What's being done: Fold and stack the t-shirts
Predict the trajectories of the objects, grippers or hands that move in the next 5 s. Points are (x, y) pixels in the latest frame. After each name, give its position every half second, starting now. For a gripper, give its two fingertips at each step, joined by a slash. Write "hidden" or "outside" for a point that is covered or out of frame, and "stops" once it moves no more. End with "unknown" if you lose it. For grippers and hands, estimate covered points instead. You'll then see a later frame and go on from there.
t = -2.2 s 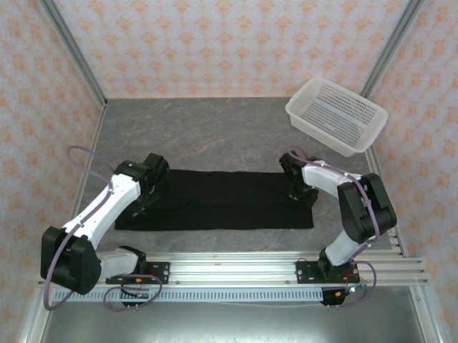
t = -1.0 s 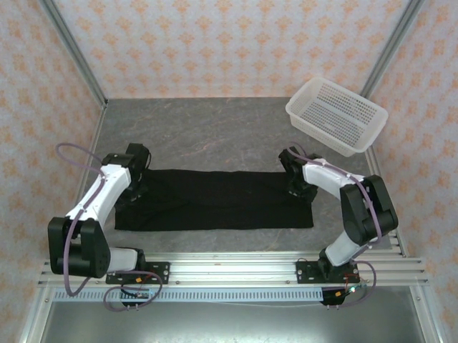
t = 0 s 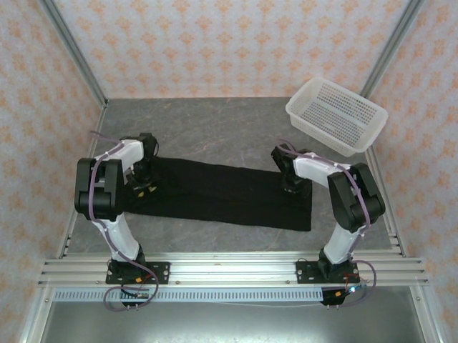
black t-shirt with floral print: (216, 194) (217, 189) (217, 189) (235, 180) (244, 174) stops
robot's left gripper: (141, 194)/(148, 191) (132, 182)/(142, 176) (156, 196)/(160, 191) (170, 160)/(175, 155) (211, 130)/(216, 125) (212, 123)/(223, 115) (200, 204)/(214, 199) (214, 242)/(227, 236) (224, 242)/(226, 242) (223, 242)/(223, 242) (220, 244)/(220, 244)
robot's right gripper: (296, 191)/(303, 193) (296, 191)/(303, 194) (295, 182)/(303, 184) (298, 199)/(305, 202) (273, 221)/(280, 225) (259, 213)/(267, 220) (276, 200)/(289, 208) (276, 224)/(290, 230) (278, 232)/(291, 238) (274, 236)/(285, 241) (274, 238)/(285, 243)

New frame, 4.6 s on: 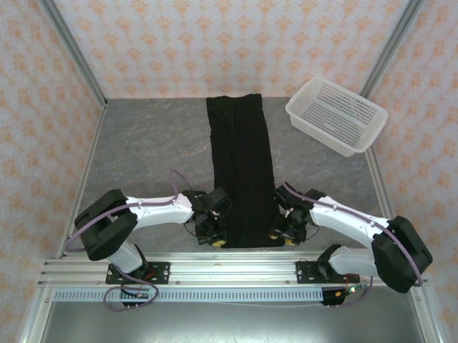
black t-shirt with floral print: (245, 173) (243, 174) (242, 171) (241, 163) (241, 150) (240, 145) (240, 144) (240, 144) (240, 144) (239, 141) (237, 153)
robot's left gripper: (222, 243)/(222, 243) (219, 244)/(220, 244) (219, 241)/(219, 241) (221, 210)/(221, 210) (218, 175)/(218, 175) (214, 157)/(214, 157) (207, 153)/(217, 146) (208, 194)/(219, 186) (213, 195)/(219, 189) (220, 180)/(220, 180) (216, 185)/(216, 185)
robot's right gripper: (275, 237)/(286, 241) (274, 239)/(284, 243) (277, 238)/(277, 238) (278, 208)/(278, 208) (271, 172)/(271, 172) (267, 149)/(267, 149) (265, 144)/(276, 151) (270, 174)/(283, 182) (267, 184)/(276, 192) (269, 183)/(269, 183) (268, 183)/(268, 183)

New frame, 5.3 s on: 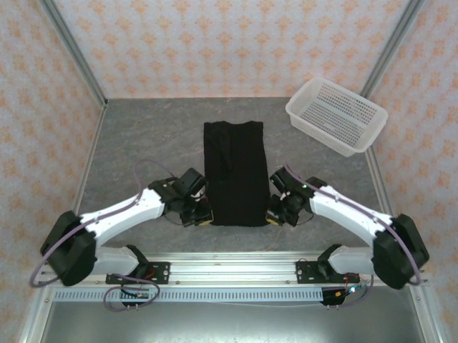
black t-shirt with floral print: (236, 174) (235, 184) (234, 177) (234, 171) (234, 170) (234, 169) (229, 163) (218, 152) (188, 136) (146, 127) (141, 124)
robot's left gripper: (210, 219)/(210, 219) (209, 217)/(209, 217) (205, 179)/(205, 179) (206, 143)/(207, 143) (192, 148)/(202, 140) (217, 203)/(228, 189) (235, 204)/(239, 188) (236, 183)/(236, 182) (195, 159)/(195, 158) (150, 149)/(150, 148) (141, 146)/(142, 142)
robot's right gripper: (271, 220)/(271, 220) (273, 212)/(273, 212) (267, 172)/(267, 172) (258, 138)/(258, 139) (261, 132)/(272, 141) (264, 175)/(274, 183) (271, 169)/(281, 179) (274, 174)/(284, 184) stops

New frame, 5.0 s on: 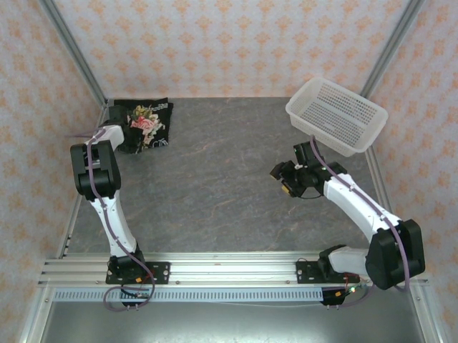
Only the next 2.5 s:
robot's left gripper: (141, 146)/(142, 142) (123, 139)/(134, 115) (112, 174)/(136, 155) (119, 183)/(145, 175) (130, 166)/(155, 160) (132, 164)/(157, 159)
robot's right gripper: (273, 176)/(283, 186) (272, 143)/(286, 161) (312, 134)/(333, 153) (325, 173)/(350, 183) (316, 161)/(340, 170) (313, 155)/(336, 162)

